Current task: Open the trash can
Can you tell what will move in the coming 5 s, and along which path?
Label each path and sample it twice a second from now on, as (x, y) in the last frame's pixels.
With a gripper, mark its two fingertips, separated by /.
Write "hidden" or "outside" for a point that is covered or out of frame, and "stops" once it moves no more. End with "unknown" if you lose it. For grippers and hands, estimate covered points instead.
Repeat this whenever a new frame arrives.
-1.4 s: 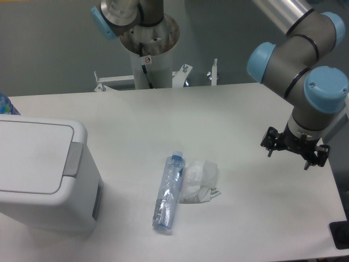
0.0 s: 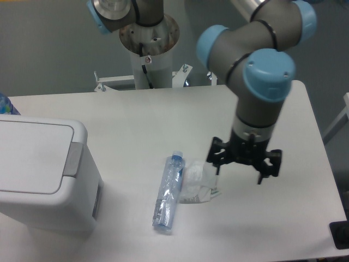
gripper: (260, 183)/(221, 175) (209, 187)/(168, 179) (142, 186)/(98, 176) (118, 179)/(74, 169) (114, 179)/(70, 169) (114, 180)/(71, 170) (114, 180)/(71, 170) (117, 181)/(74, 172) (117, 181)/(74, 172) (163, 182)/(120, 176) (253, 177)/(213, 172)

